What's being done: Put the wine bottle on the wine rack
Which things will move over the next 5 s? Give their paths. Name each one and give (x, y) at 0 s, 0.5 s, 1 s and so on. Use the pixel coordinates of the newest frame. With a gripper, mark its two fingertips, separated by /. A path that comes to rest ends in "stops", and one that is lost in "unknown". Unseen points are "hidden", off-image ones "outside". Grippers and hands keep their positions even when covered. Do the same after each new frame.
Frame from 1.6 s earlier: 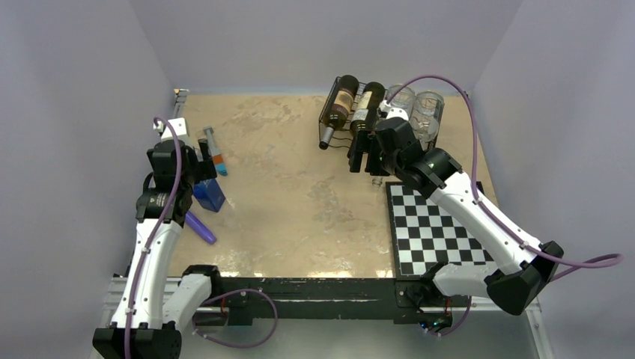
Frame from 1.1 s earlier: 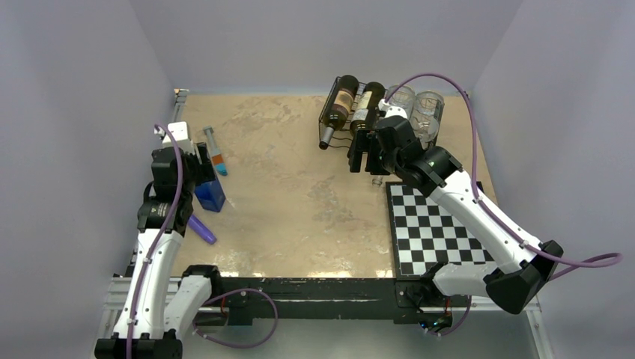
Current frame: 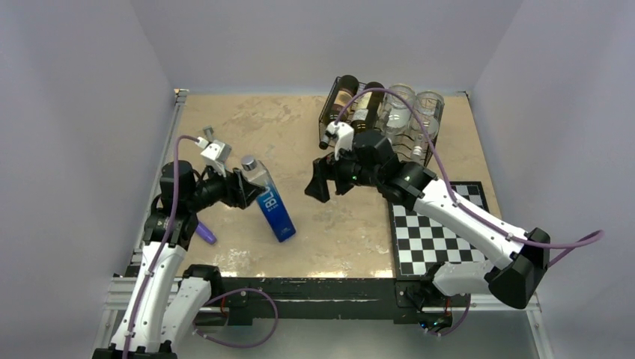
blue square glass bottle: (269, 200) (275, 204) (278, 204) (274, 193) (271, 188) (269, 180) (277, 163) (296, 126) (302, 132) (300, 152) (293, 162)
robot's left gripper: (248, 180)/(263, 188) (267, 192)/(278, 204) (268, 178)/(276, 195) (264, 163)/(271, 185) (261, 154)/(268, 180) (254, 142)/(264, 166) (243, 142)/(259, 183) (209, 142)/(238, 176) (195, 120)/(228, 144) (237, 148)/(260, 173) (253, 163)/(269, 189)
robot's right gripper: (306, 192)/(326, 177) (290, 220)/(300, 198) (283, 219)/(291, 194) (284, 219)/(289, 191) (273, 219)/(276, 188) (262, 218)/(263, 198) (280, 201)/(288, 178) (317, 150)/(332, 127) (326, 125)/(335, 107) (322, 145)/(323, 128) (312, 161)/(310, 144)

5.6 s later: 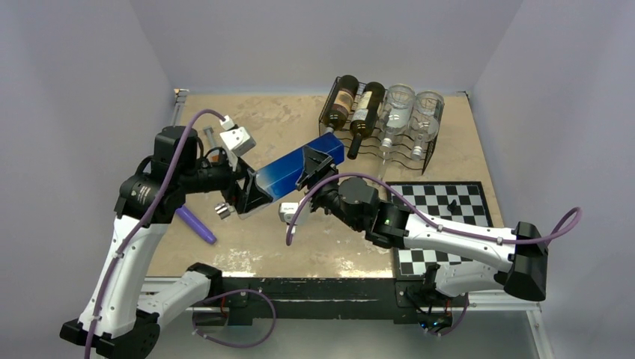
blue square glass bottle: (286, 173) (287, 173) (278, 170) (270, 166) (258, 169) (263, 186) (292, 197) (325, 189) (343, 172) (354, 160) (358, 154)
robot's left gripper: (259, 176)/(273, 198) (263, 183)/(273, 200) (262, 183)/(273, 201) (254, 180)/(268, 197) (228, 177)/(248, 187) (240, 205)/(258, 213) (275, 211)/(290, 220) (305, 201)/(321, 211) (322, 183)/(338, 191) (334, 169)/(350, 177) (340, 163)/(356, 169)
robot's right gripper: (306, 164)/(303, 148) (307, 164)/(303, 149) (307, 165)/(303, 149) (302, 159)/(302, 135) (310, 161)/(313, 137) (336, 132)/(370, 102) (356, 151)/(390, 132) (369, 158)/(403, 142) (388, 170)/(423, 155) (399, 179)/(433, 165) (401, 183)/(435, 170)

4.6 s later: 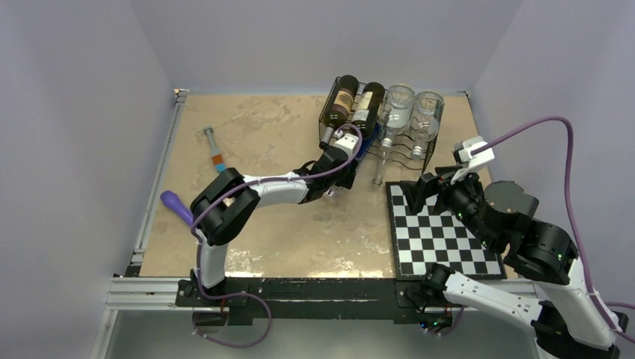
blue square glass bottle: (357, 156) (358, 153) (359, 151) (361, 150) (360, 156) (359, 161) (360, 159) (361, 149) (364, 139) stops
robot's left gripper: (336, 166)/(353, 173) (341, 163)/(357, 167) (341, 158)/(356, 164) (342, 151)/(360, 158) (340, 145)/(363, 153) (338, 171)/(363, 176) (341, 187)/(359, 192) (340, 179)/(358, 185) (339, 162)/(355, 172) stops

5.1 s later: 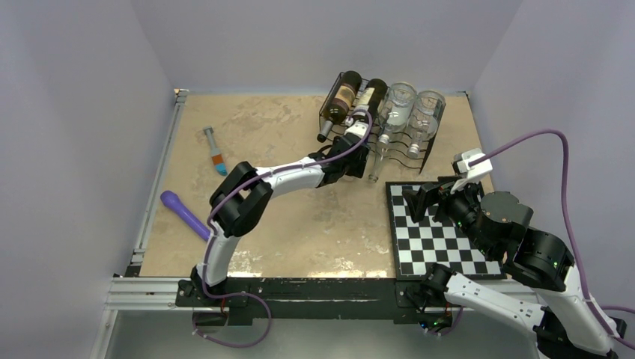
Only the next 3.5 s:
robot's left gripper: (342, 160)/(360, 166) (341, 158)/(359, 164) (341, 155)/(357, 163) (338, 152)/(361, 163) (330, 158)/(354, 170) (299, 150)/(326, 166) (238, 166)/(268, 186) (209, 165)/(241, 187)
robot's right gripper: (402, 190)/(436, 176) (402, 190)/(436, 176) (402, 190)/(436, 176) (400, 189)/(434, 176) (400, 189)/(434, 176) (425, 180)/(464, 176) (462, 182)/(502, 187) (475, 181)/(514, 187)

